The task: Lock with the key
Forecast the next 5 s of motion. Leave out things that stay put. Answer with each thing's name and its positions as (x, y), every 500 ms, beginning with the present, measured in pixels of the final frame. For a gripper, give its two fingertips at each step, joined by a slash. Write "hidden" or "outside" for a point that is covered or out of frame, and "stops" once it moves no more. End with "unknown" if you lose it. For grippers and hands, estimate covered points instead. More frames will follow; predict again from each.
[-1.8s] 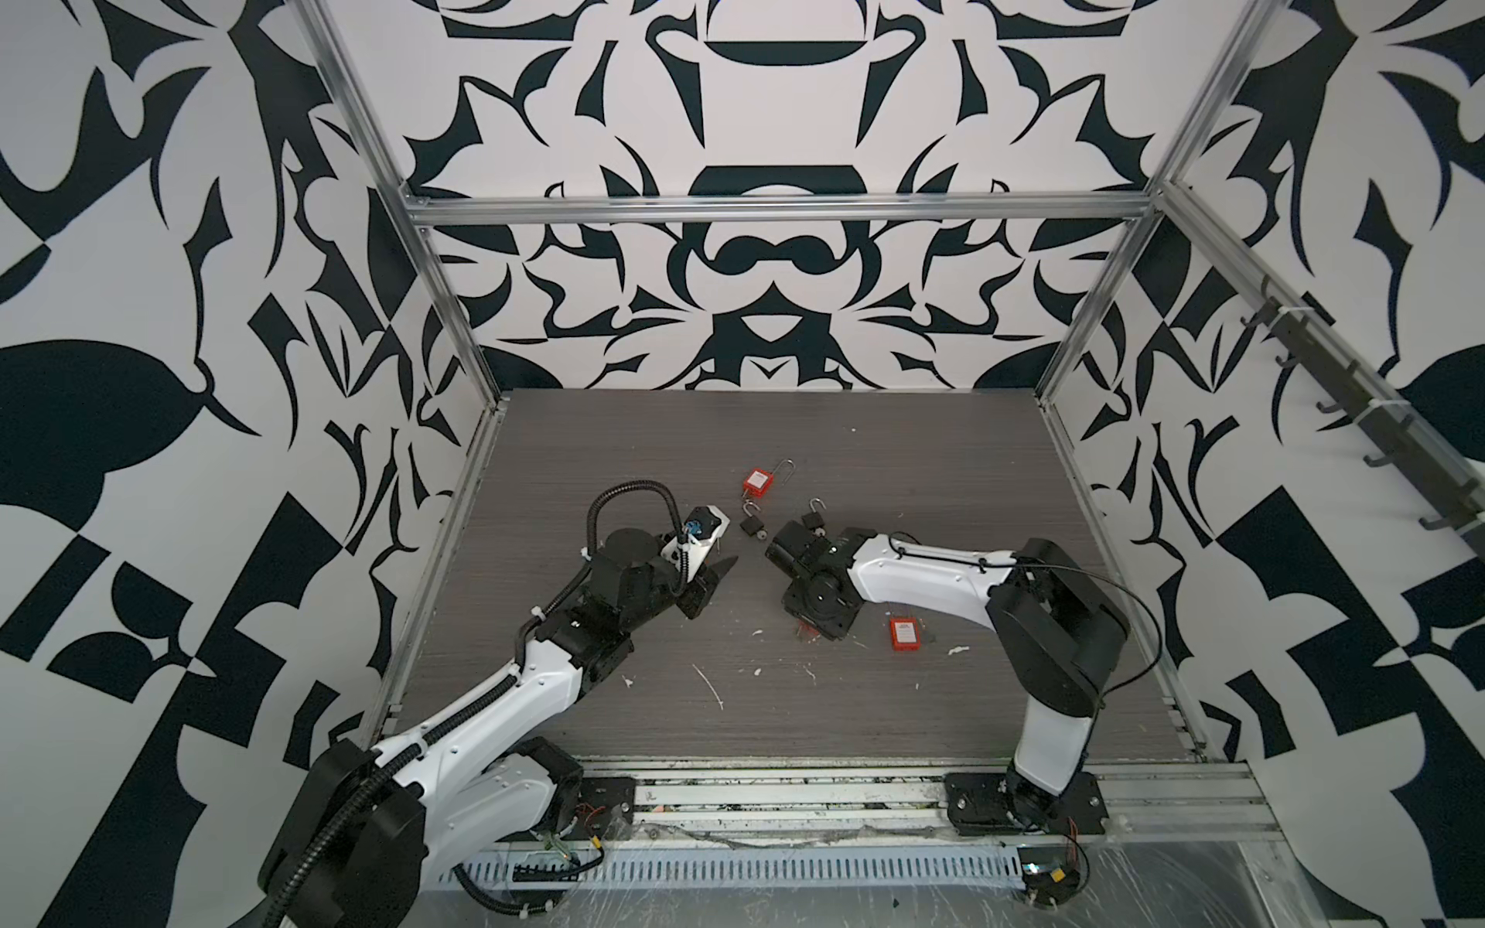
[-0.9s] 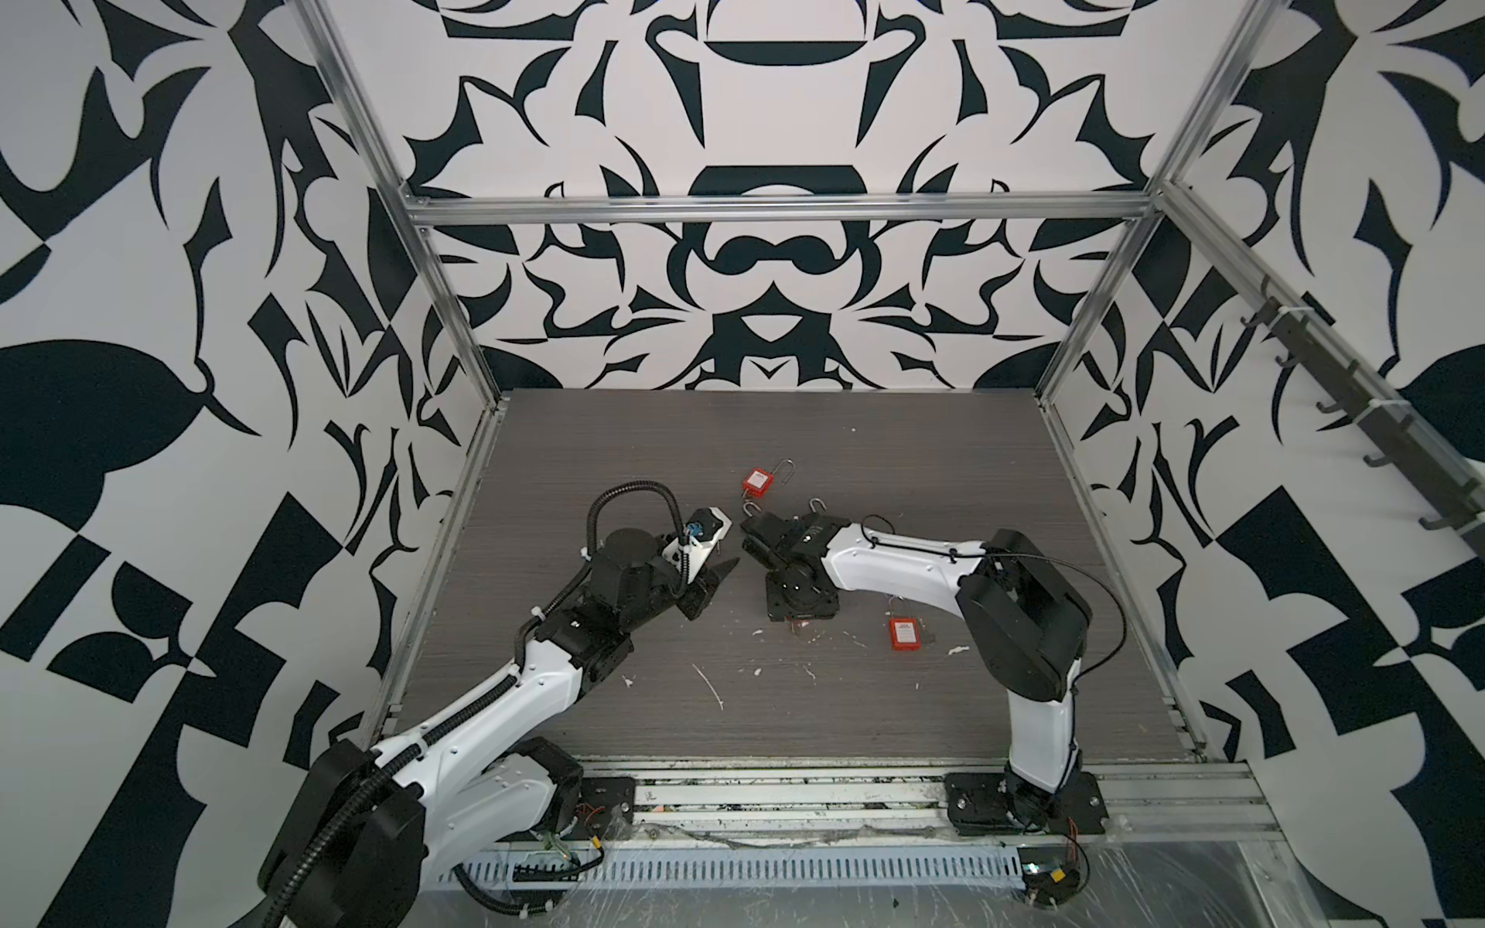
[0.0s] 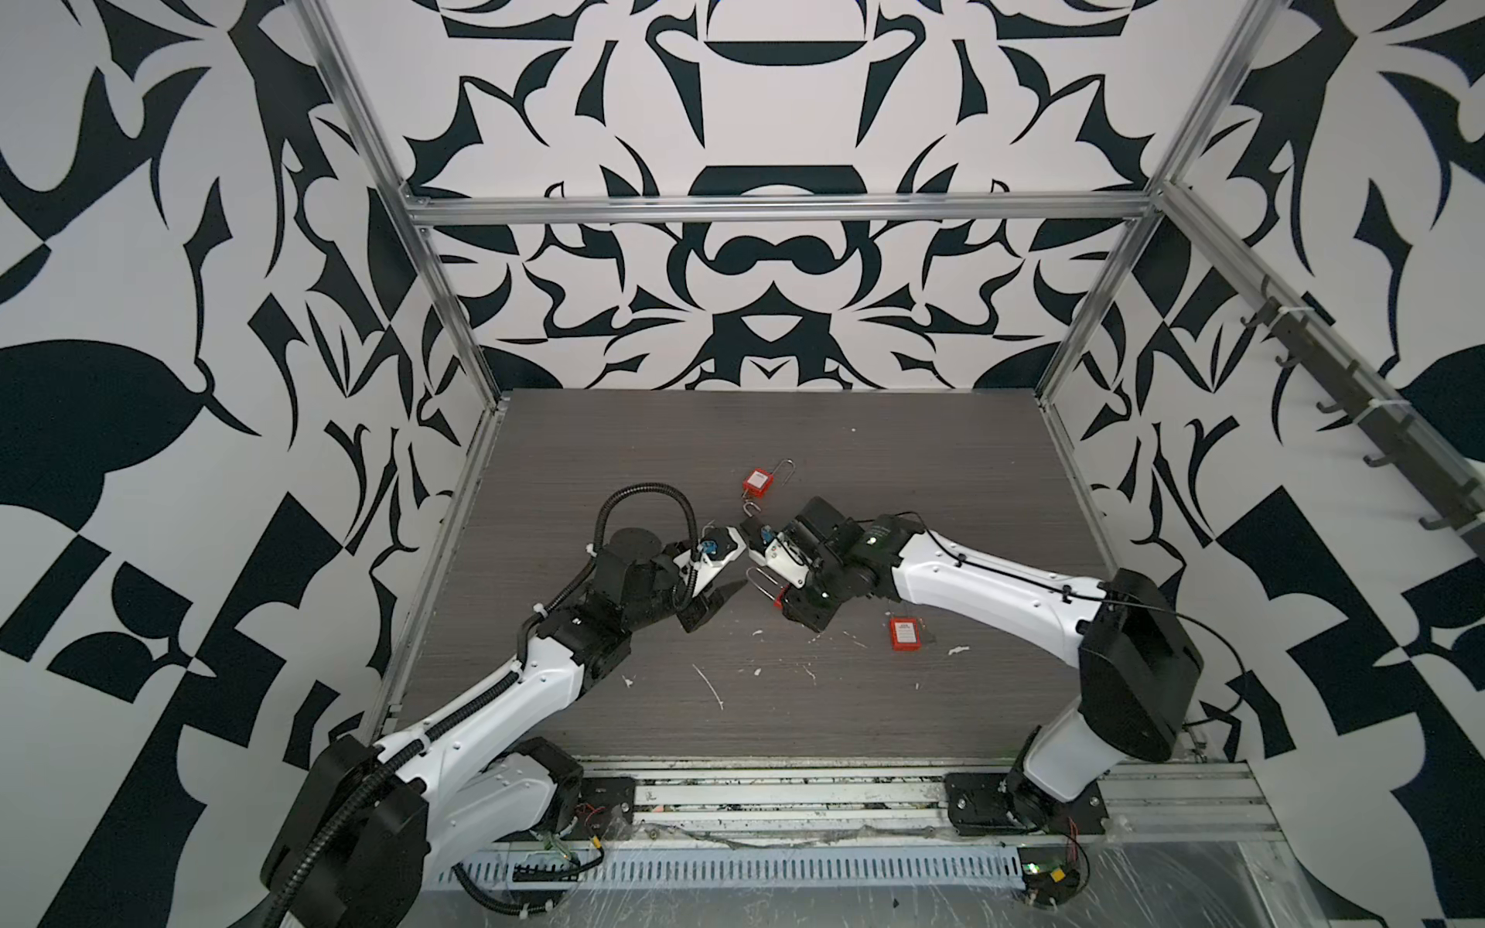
red padlock with long shackle: (780, 596) (789, 601) (789, 610) (794, 620) (798, 619) (806, 625) stops
robot's left gripper: (726, 552)/(745, 581) (743, 567)/(750, 602) (759, 584)/(759, 613) (767, 601)/(766, 609) (768, 614)/(768, 615) (777, 621)/(777, 623) (782, 620)/(782, 622) (777, 597)/(780, 623) (774, 618)/(775, 621) (780, 625)/(780, 627) (789, 630)/(789, 632)
robot's right gripper: (788, 612)/(801, 594) (803, 617)/(807, 593) (803, 628)/(806, 604) (801, 625)/(803, 601) (808, 617)/(811, 572) (827, 641)/(829, 599) (815, 634)/(815, 615) stops

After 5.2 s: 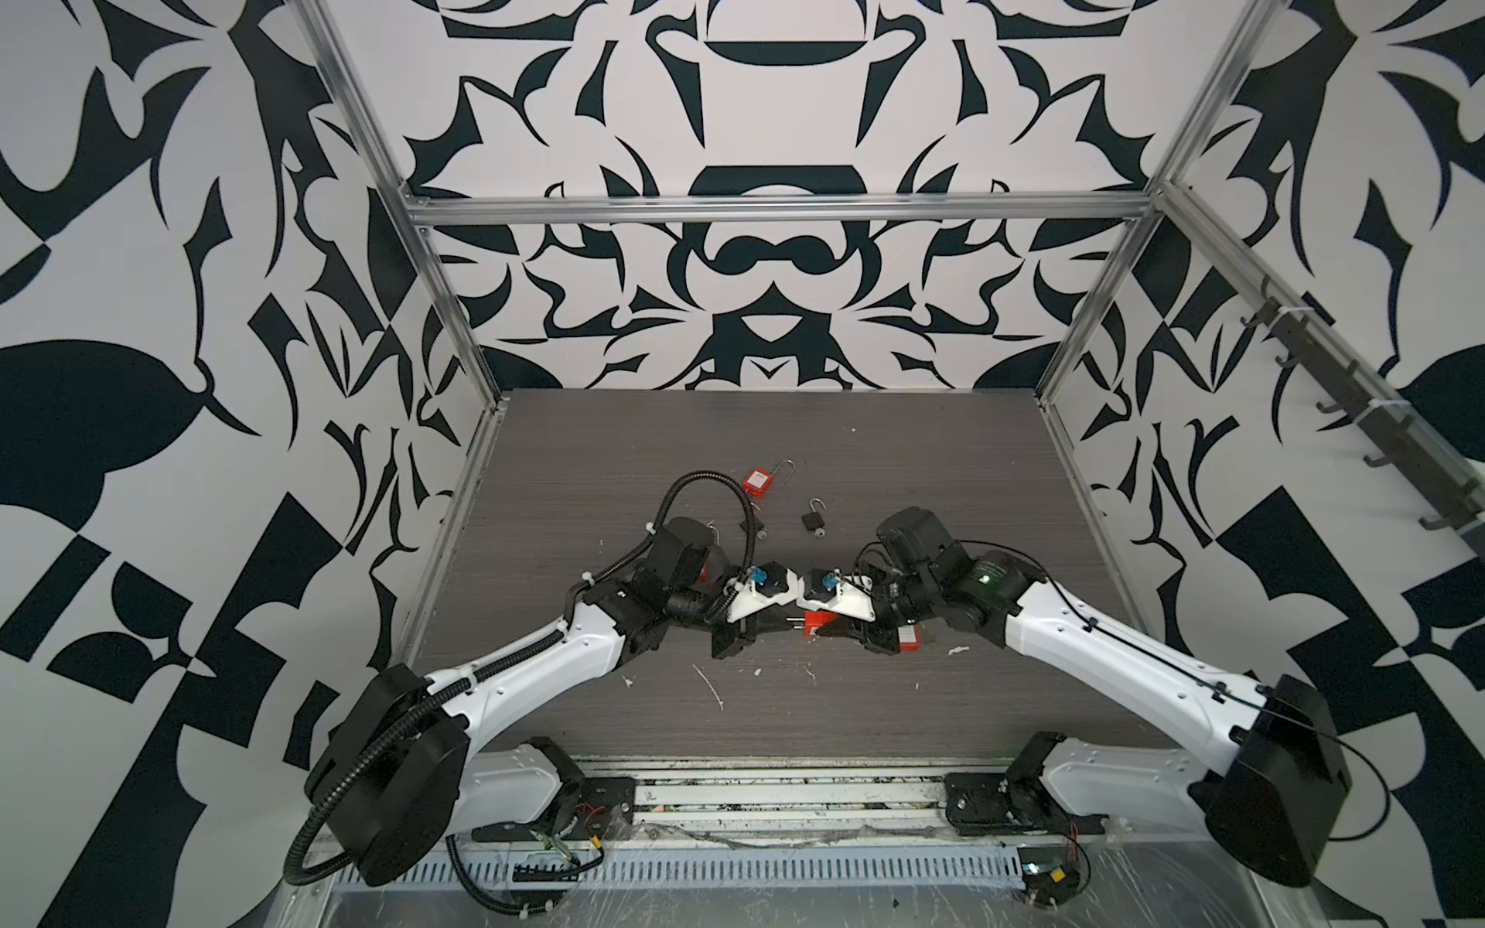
robot's right gripper: (815, 632)/(814, 619) (848, 638)/(849, 601) (856, 638)/(857, 617) (844, 628)/(846, 605) (854, 633)/(855, 605) (849, 630)/(850, 610) (847, 629)/(847, 626) (854, 628)/(854, 627) (879, 636)/(879, 635) (885, 625)/(885, 624) (892, 596)/(893, 596)

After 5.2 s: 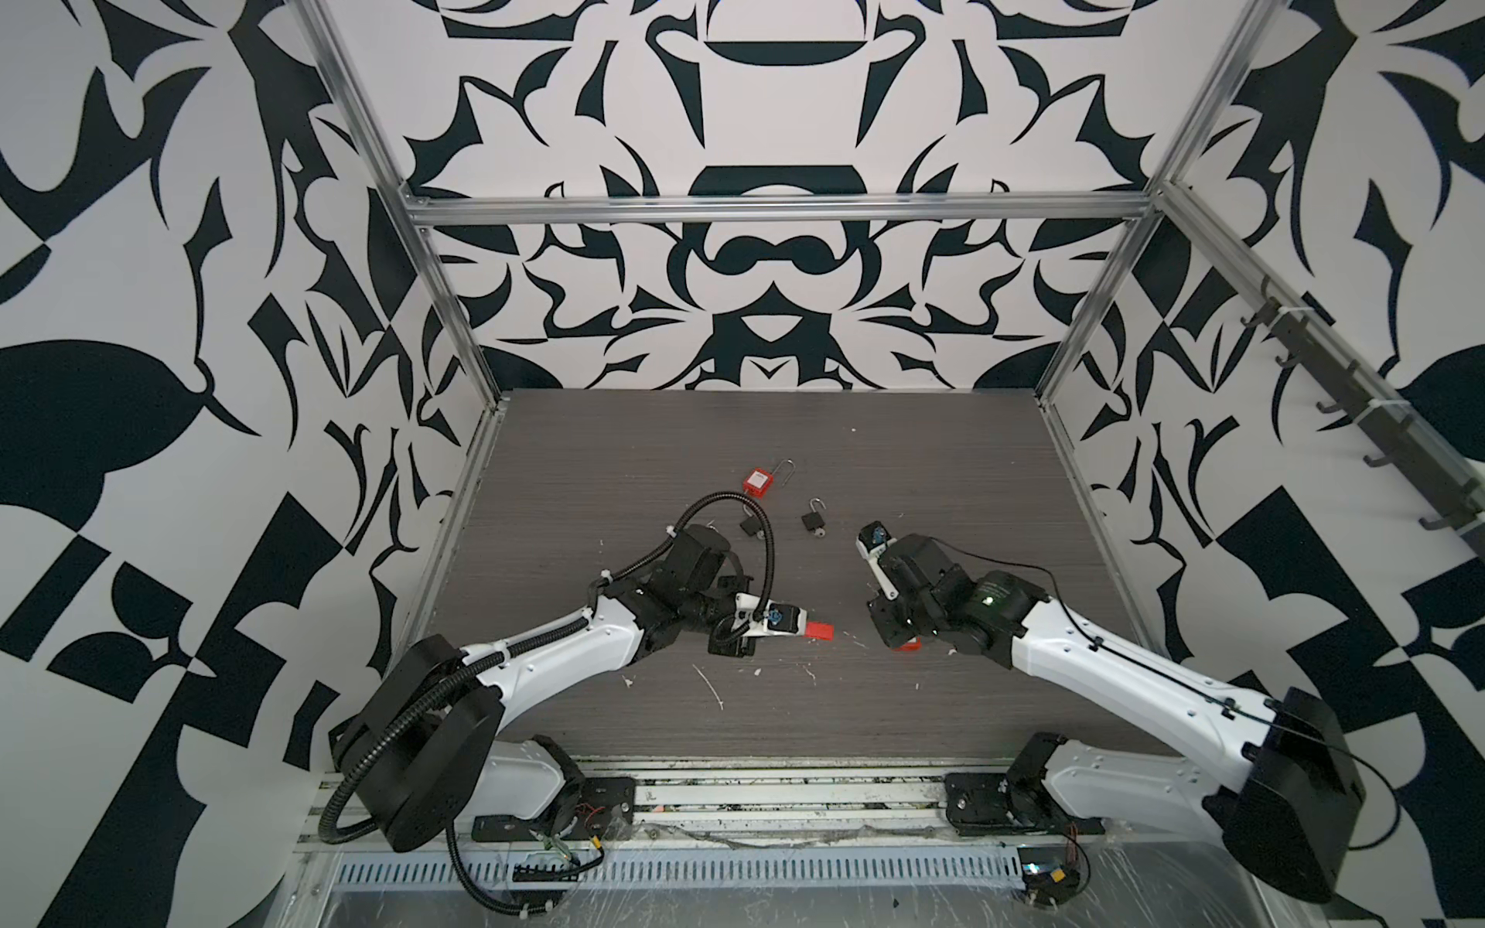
red padlock with long shackle: (812, 631) (824, 650) (850, 644) (853, 641) (856, 639) (857, 641) (858, 645) (858, 647) hidden hidden hidden
robot's left gripper: (785, 624)/(785, 626) (798, 638)/(798, 640) (835, 631)/(834, 632) (838, 615)/(828, 637) (812, 573)/(818, 602) (773, 581)/(786, 608) (767, 584)/(780, 612) (779, 589)/(789, 618) stops
robot's right gripper: (882, 600)/(883, 600) (878, 605)/(879, 604) (890, 610)/(891, 610) (893, 614)/(894, 613) (871, 624)/(871, 623) (866, 613)/(867, 613) (866, 615)/(867, 615) (867, 635)/(867, 635) (880, 639)/(881, 639) (874, 649)/(875, 649) (868, 652)/(868, 652)

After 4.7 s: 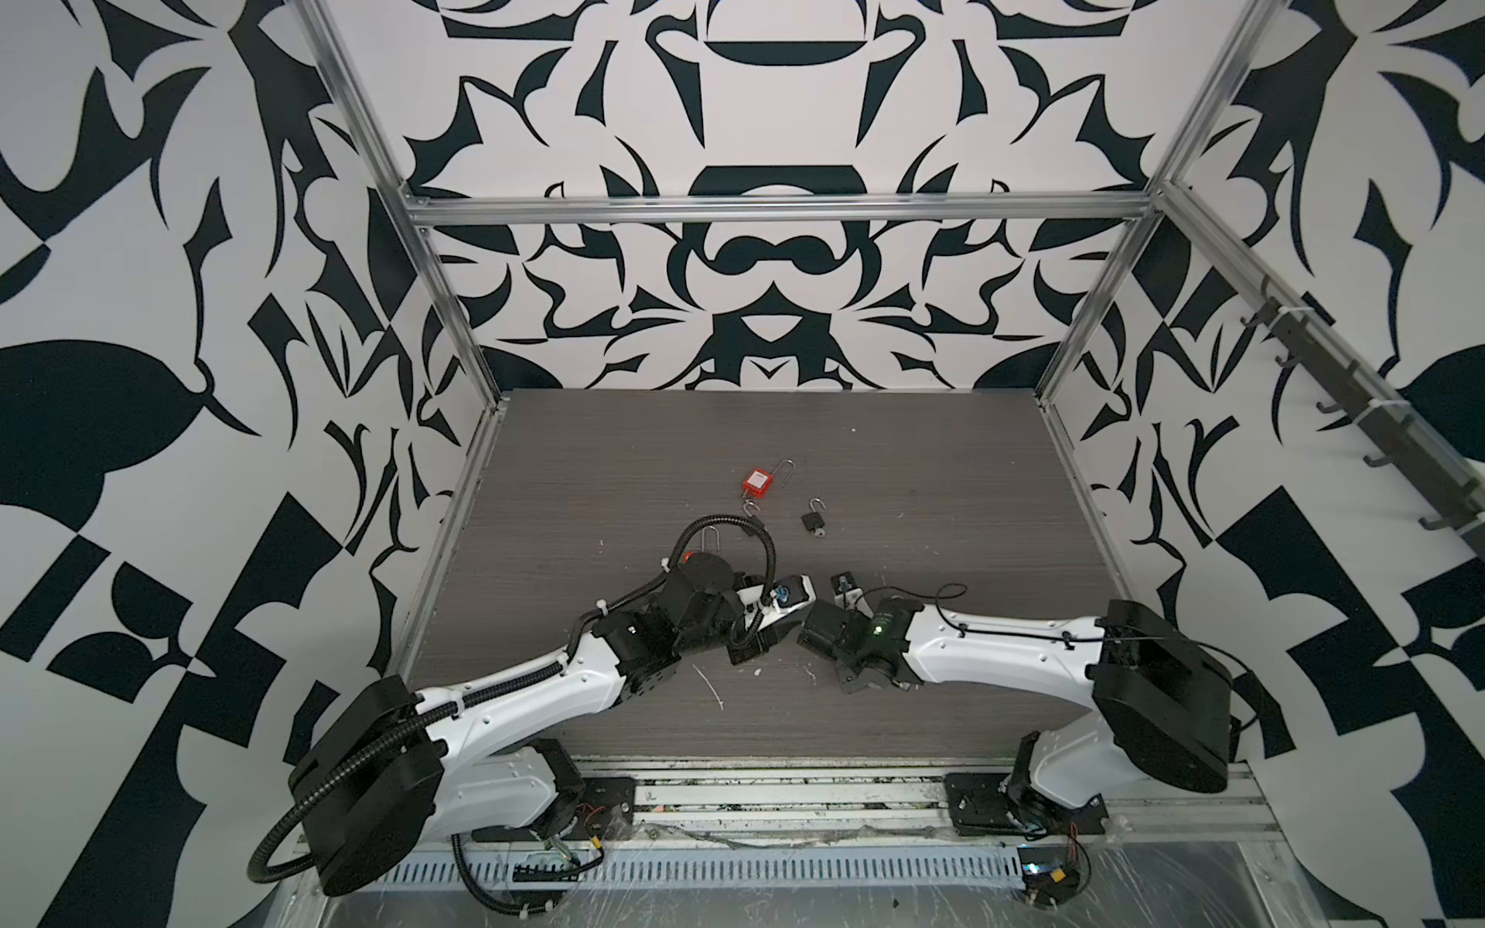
robot's left gripper: (788, 591)/(798, 620) (788, 594)/(798, 623) (790, 590)/(800, 619) (789, 583)/(800, 613) (756, 544)/(779, 574) (669, 493)/(716, 511) (657, 531)/(700, 539) (665, 554)/(705, 555) (677, 564)/(712, 565) (687, 566)/(714, 570) (691, 566)/(714, 570)
robot's right gripper: (868, 655)/(868, 655) (866, 639)/(867, 639) (870, 635)/(871, 635) (860, 638)/(879, 630) (843, 587)/(883, 575) (798, 530)/(836, 521) (777, 544)/(814, 533) (784, 574)/(820, 561) (792, 580)/(828, 567) (796, 588)/(832, 574) (798, 595)/(834, 579)

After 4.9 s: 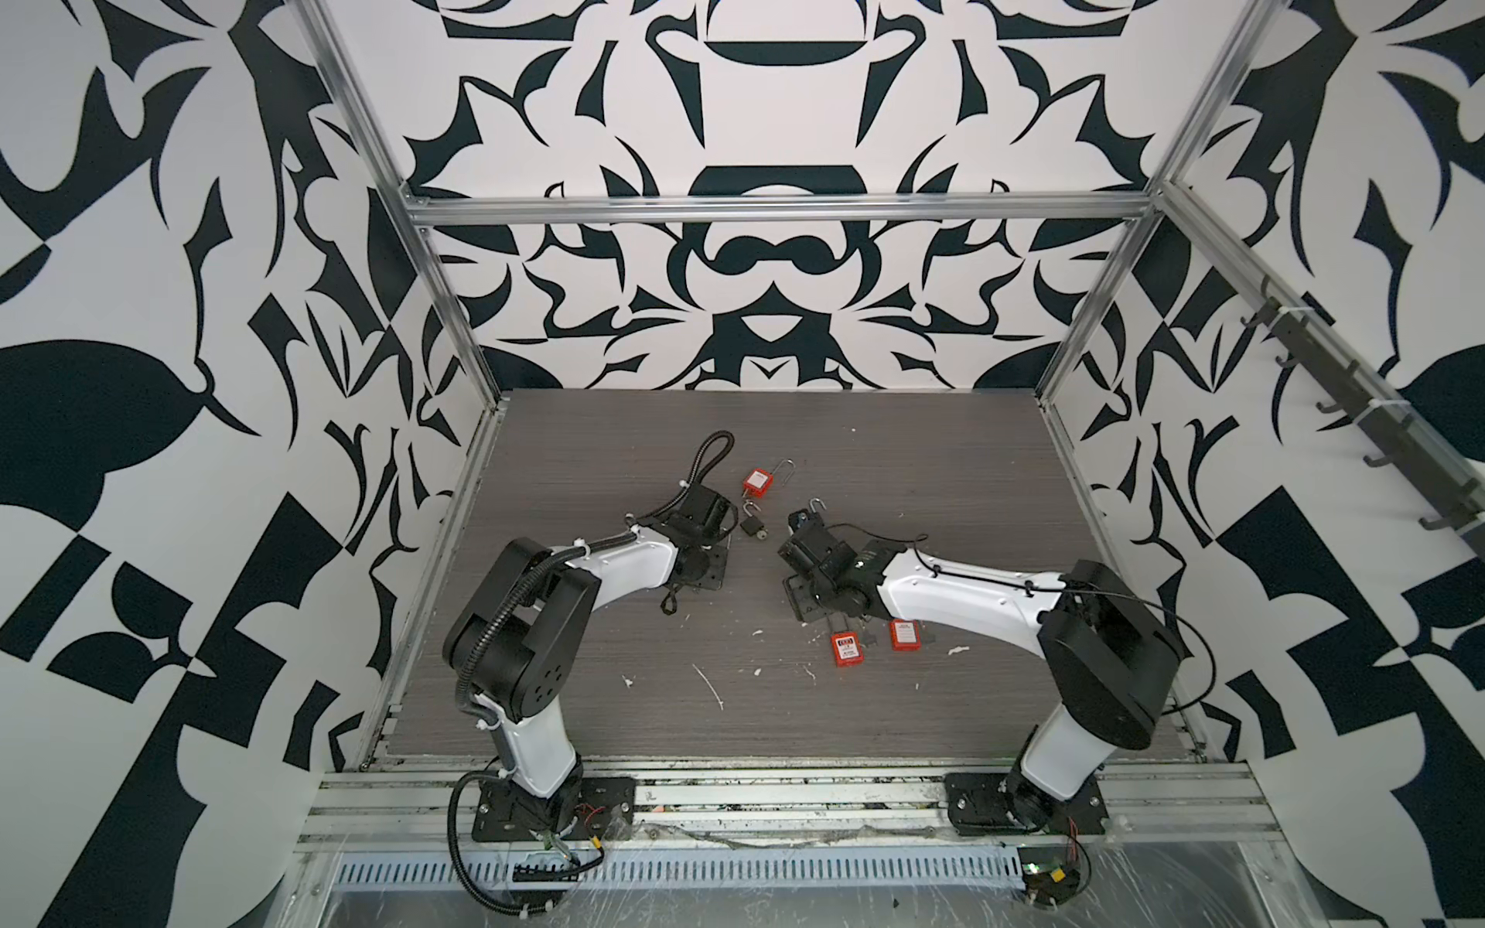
robot's left gripper: (691, 566)/(714, 570) (703, 573)/(724, 581) (751, 588)/(768, 604) (760, 578)/(782, 607) (682, 517)/(720, 529) (667, 532)/(706, 538) (661, 536)/(699, 544) (660, 544)/(698, 551) stops
robot's right gripper: (798, 594)/(833, 579) (808, 585)/(845, 567) (840, 607)/(867, 581) (837, 653)/(854, 602) (797, 640)/(793, 591) (772, 611)/(761, 568) (775, 617)/(762, 580) (776, 614)/(766, 587) (769, 617)/(764, 593) stops

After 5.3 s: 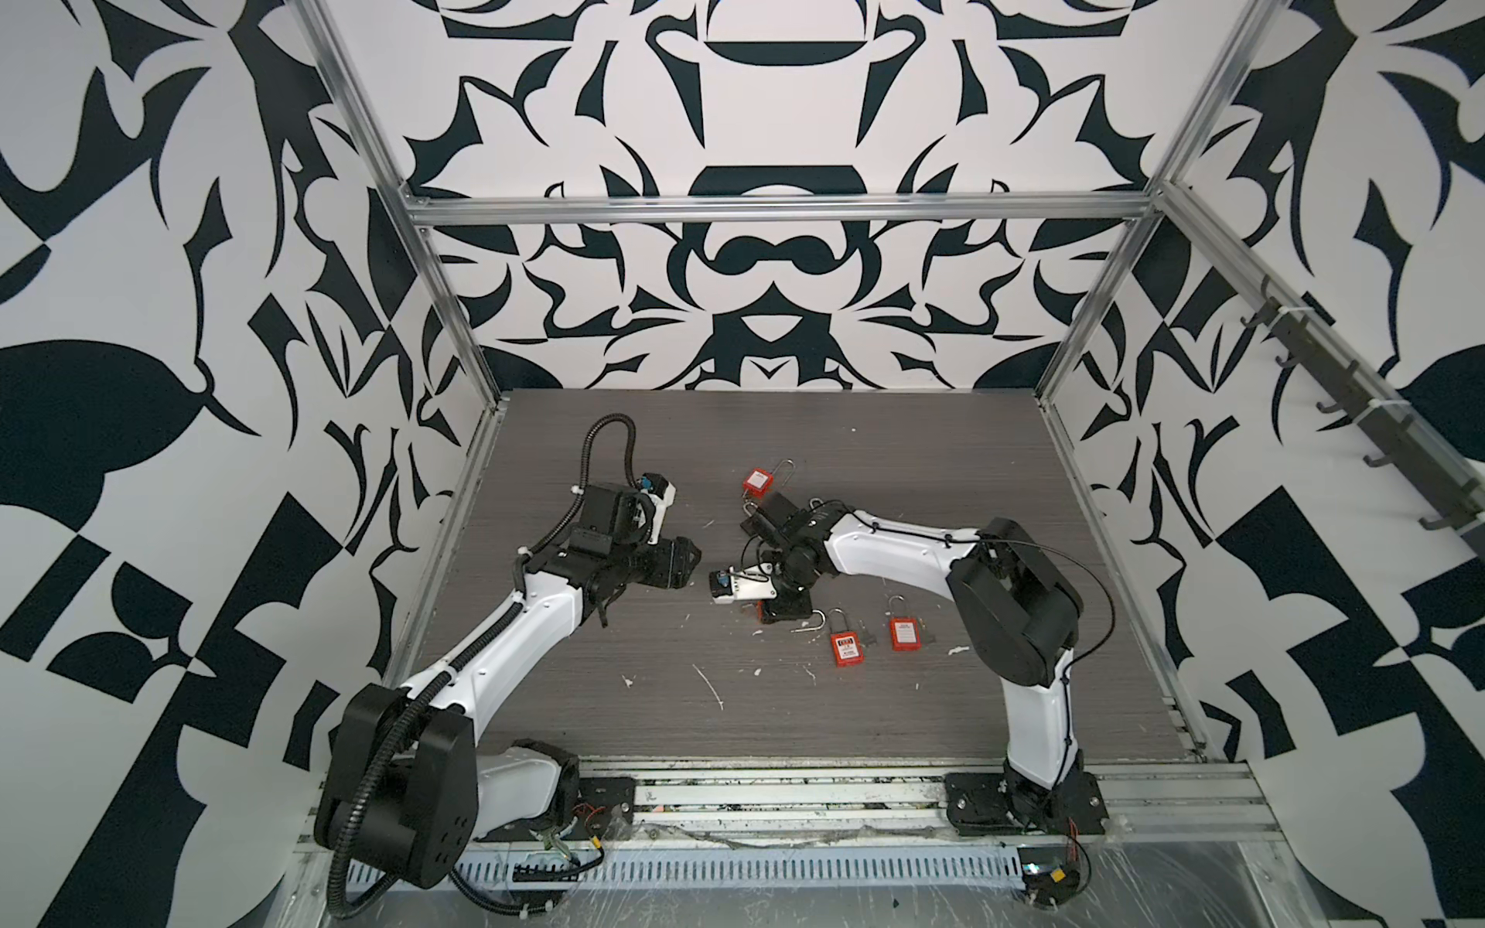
red padlock with long shackle: (775, 610) (768, 603) (768, 596) (774, 568) (785, 517) (808, 481) (824, 483) hidden hidden hidden hidden
robot's left gripper: (661, 548)/(698, 555) (661, 548)/(697, 555) (662, 547)/(697, 554) (670, 551)/(703, 559) (725, 552)/(753, 574) (760, 525)/(788, 551) (785, 515)/(809, 540) (791, 508)/(809, 525) stops
robot's right gripper: (766, 620)/(763, 598) (757, 608)/(757, 586) (754, 602)/(756, 580) (757, 569)/(767, 551) (775, 488)/(796, 482) (803, 462)/(824, 470) (818, 462)/(837, 474) (821, 467)/(839, 479) (825, 470)/(843, 483) (823, 472)/(842, 485) (808, 482)/(837, 498)

